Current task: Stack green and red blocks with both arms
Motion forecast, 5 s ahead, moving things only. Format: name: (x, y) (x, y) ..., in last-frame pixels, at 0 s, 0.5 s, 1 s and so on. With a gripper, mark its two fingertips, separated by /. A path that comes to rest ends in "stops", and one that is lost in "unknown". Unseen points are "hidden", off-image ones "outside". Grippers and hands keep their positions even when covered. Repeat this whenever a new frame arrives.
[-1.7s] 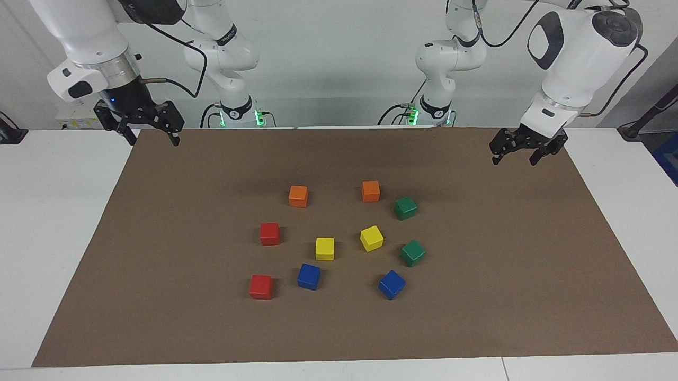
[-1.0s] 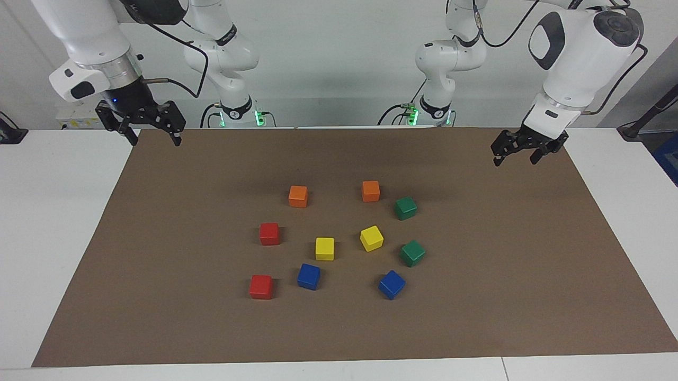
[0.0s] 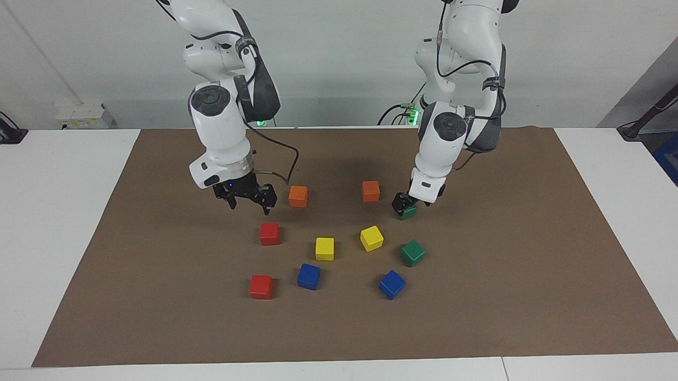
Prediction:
red block: (269, 234) (269, 234) (269, 234) (269, 234) (269, 234) (268, 234) (265, 235) (260, 237) (229, 239) (194, 246) (188, 250)
green block: (406, 207) (406, 207) (406, 207) (406, 207) (460, 216) (484, 226) (498, 233) stops
robot's left gripper: (402, 215)/(426, 205) (397, 216)/(421, 207) (394, 216)/(417, 207) (397, 215)/(411, 210) (446, 220)/(461, 217) (485, 234)/(502, 233) (488, 236)/(510, 235) (481, 237)/(505, 227) (419, 250)/(441, 235) (411, 265)/(432, 247) (408, 270)/(430, 252)
robot's right gripper: (235, 207)/(265, 212) (239, 216)/(269, 219) (247, 219)/(277, 219) (249, 225)/(278, 224) (250, 230)/(279, 229) (248, 232)/(277, 231) (252, 235)/(276, 234) (254, 237)/(271, 236) (213, 238)/(232, 238) (180, 246)/(198, 246) (182, 250)/(200, 250)

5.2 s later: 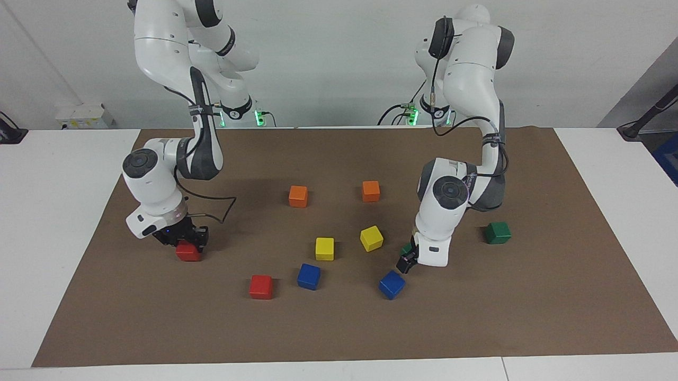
red block: (261, 287) (261, 287) (261, 287) (261, 287) (261, 287) (261, 287) (261, 287) (259, 287) (252, 280) (198, 252) (182, 244)
green block: (412, 252) (412, 252) hidden (483, 231) (508, 216) (507, 221) stops
robot's left gripper: (407, 271)/(428, 254) (405, 270)/(425, 253) (411, 262)/(423, 252) (486, 231)/(503, 227) (498, 221)/(514, 220) (497, 228)/(513, 226) (497, 230)/(513, 228) (497, 230)/(514, 229) (497, 231)/(513, 230) (496, 231)/(513, 230) (494, 224)/(522, 222)
robot's right gripper: (182, 250)/(200, 250) (174, 247)/(205, 248) (199, 232)/(233, 236) (225, 254)/(259, 257) (240, 277)/(274, 278) (240, 289)/(273, 289) (241, 293)/(274, 293) (248, 292)/(271, 292) (245, 286)/(263, 286) (182, 255)/(202, 255) (175, 248)/(194, 249)

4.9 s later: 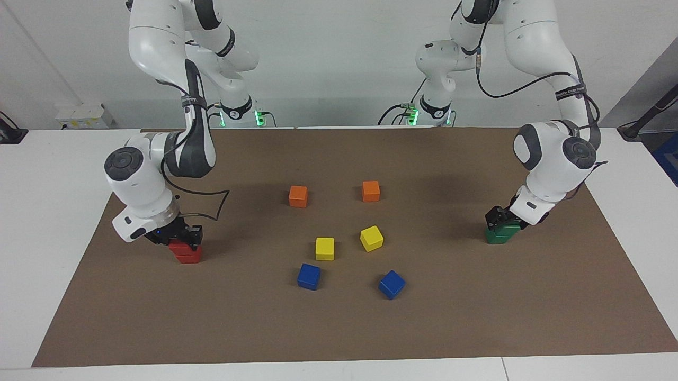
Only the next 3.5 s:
robot's left gripper: (492, 227)/(521, 226) (505, 191)/(535, 190) (502, 166)/(534, 165) (491, 165)/(522, 163) (493, 166)/(524, 164) (490, 165)/(522, 164) (489, 159)/(522, 159) (499, 143)/(533, 142)
robot's right gripper: (175, 248)/(194, 248) (175, 251)/(193, 252) (174, 251)/(193, 251) (166, 249)/(198, 249) (144, 203)/(181, 204) (135, 150)/(175, 151) (140, 139)/(179, 140) (138, 140)/(176, 141)

